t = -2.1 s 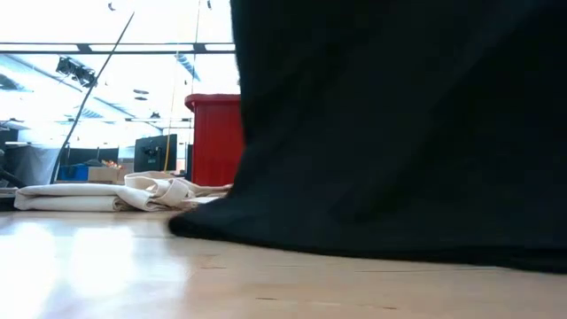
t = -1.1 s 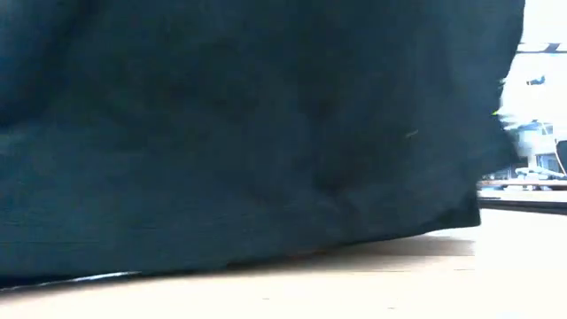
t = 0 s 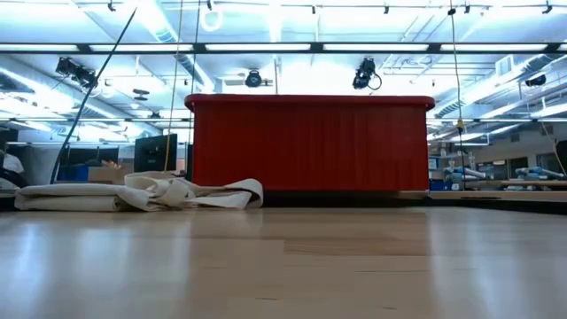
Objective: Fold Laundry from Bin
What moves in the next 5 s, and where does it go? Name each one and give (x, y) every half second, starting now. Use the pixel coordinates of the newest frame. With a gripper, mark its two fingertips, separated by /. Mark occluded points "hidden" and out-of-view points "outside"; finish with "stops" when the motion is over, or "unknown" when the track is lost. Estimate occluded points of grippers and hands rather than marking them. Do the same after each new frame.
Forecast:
black cloth: hidden (120, 44) (252, 120) (225, 125) (245, 132) (272, 152) (283, 159) stops
robot's left gripper: outside outside outside (283, 49)/(283, 49) (312, 106)/(312, 106) (306, 111)/(313, 104) (271, 94)/(271, 76) (256, 161)/(251, 152) (289, 203)/(283, 208) (290, 191)/(290, 191) (294, 190)/(295, 190)
robot's right gripper: outside outside outside (398, 50)/(399, 50) (422, 93)/(423, 93) (414, 111)/(422, 110) (391, 62)/(399, 70) (386, 89)/(396, 101) (389, 78)/(398, 91) (396, 71)/(405, 86) (403, 85)/(410, 100)

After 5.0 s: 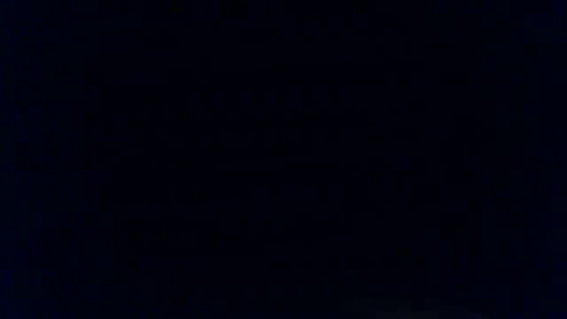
robot's left gripper: (294, 190)/(295, 190) (297, 201)/(300, 201) (298, 197)/(299, 197) (298, 176)/(298, 176) (386, 11)/(386, 11) (437, 32)/(437, 32) (455, 10)/(455, 10) (429, 1)/(430, 0) (424, 5)/(425, 3) stops
robot's right gripper: (403, 85)/(410, 100) (408, 163)/(415, 174) (409, 163)/(417, 174) (434, 183)/(443, 191) (483, 140)/(494, 148) (462, 39)/(471, 56) outside/(438, 0) outside (430, 23)/(438, 42) (398, 18)/(404, 57) (406, 40)/(406, 41)

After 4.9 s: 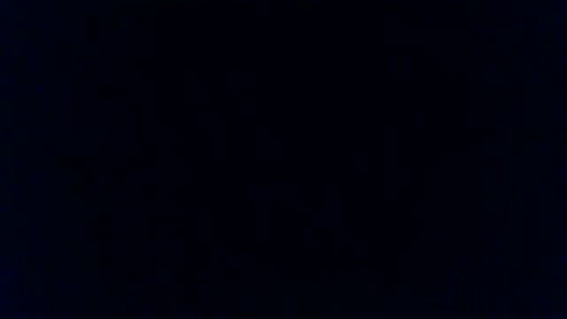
black cloth: (283, 159) (283, 159) (283, 159) (283, 159) (283, 159) (283, 159) (271, 213) (264, 245) (265, 246) (268, 247) (272, 247)
robot's left gripper: (425, 5)/(426, 3) outside (421, 17)/outside (389, 34)/(399, 8) (357, 99)/(362, 68) (292, 228)/(303, 213) (300, 214)/(312, 210) (260, 88)/(258, 61) (77, 186)/(48, 167) (174, 191)/(174, 187) (345, 48)/(345, 47)
robot's right gripper: (399, 45)/(400, 47) (509, 26)/(509, 27) outside outside (553, 112)/(558, 117) (513, 189)/(519, 192) (512, 219)/(521, 215) (470, 156)/(480, 157) (408, 155)/(413, 163) (423, 222)/(427, 225) (425, 183)/(430, 188)

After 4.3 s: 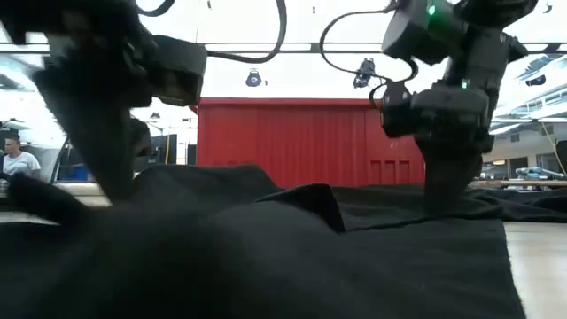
black cloth: (266, 246) (270, 247) (275, 248) (279, 248) (279, 248) (279, 248) (272, 248) (270, 248) (267, 248) (273, 247) (321, 248)
robot's left gripper: (130, 208)/(124, 192) (304, 45)/(304, 43) (376, 98)/(376, 98) (378, 81)/(391, 34) (349, 125)/(378, 83) (340, 206)/(375, 198) (331, 201)/(342, 200) (307, 147)/(309, 144) (312, 200)/(352, 187) (298, 232)/(319, 232) (349, 221)/(352, 220)
robot's right gripper: (428, 216)/(431, 219) (418, 208)/(422, 212) (417, 119)/(422, 126) (416, 111)/(423, 118) (429, 116)/(436, 123) (432, 114)/(439, 122) (433, 113)/(439, 120) (442, 110)/(448, 118) (434, 106)/(441, 114) (438, 100)/(445, 109) (510, 88)/(512, 102)

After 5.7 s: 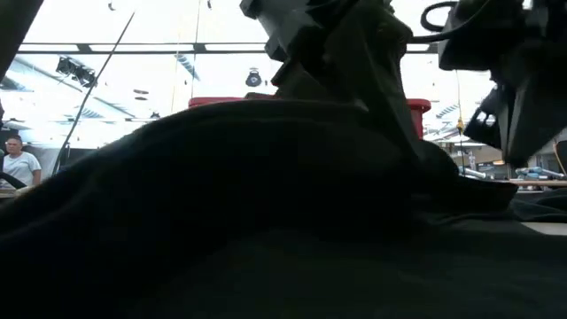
black cloth: (279, 222) (264, 203) (256, 189) (229, 164) (206, 151) (220, 168) (307, 161) (370, 180) (372, 195) stops
robot's left gripper: (406, 157)/(412, 153) (348, 79)/(353, 75) (217, 88)/(221, 87) (144, 62)/(147, 61) outside outside outside (363, 88)/(364, 87) (372, 144)/(387, 131) (341, 111)/(364, 93) (331, 58)/(352, 41)
robot's right gripper: (514, 164)/(509, 168) (497, 239)/(494, 241) (500, 239)/(499, 240) (508, 205)/(505, 210) (414, 108)/(413, 117) (406, 131)/(410, 150) (393, 30)/(394, 62) outside/(459, 4) outside/(466, 21) (471, 47)/(471, 64) (428, 145)/(422, 155)

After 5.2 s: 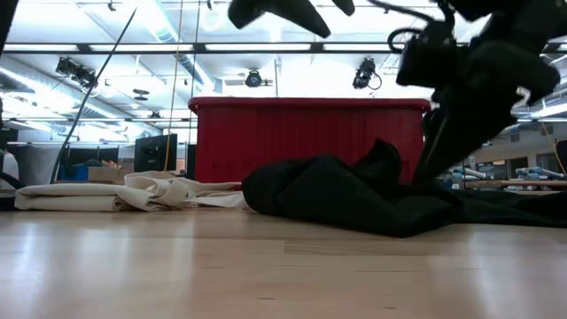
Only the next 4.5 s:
black cloth: (372, 197) (372, 197) (372, 197) (367, 200) (338, 210) (319, 209) (319, 209) (317, 206) (299, 192) (277, 180)
robot's left gripper: (327, 34)/(350, 14) (319, 18)/outside (320, 34)/(345, 10) (317, 184)/(339, 182) (217, 181)/(226, 186) (279, 116)/(273, 109) (294, 195)/(284, 209) (283, 189)/(283, 190) (166, 25)/(166, 25) outside
robot's right gripper: (426, 179)/(416, 183) (403, 193)/(402, 193) (405, 184)/(405, 185) (417, 99)/(418, 102) (447, 111)/(447, 115) (442, 112)/(443, 118) (459, 107)/(459, 114) (472, 102)/(471, 110) (402, 61)/(401, 73) (317, 100)/(312, 134)

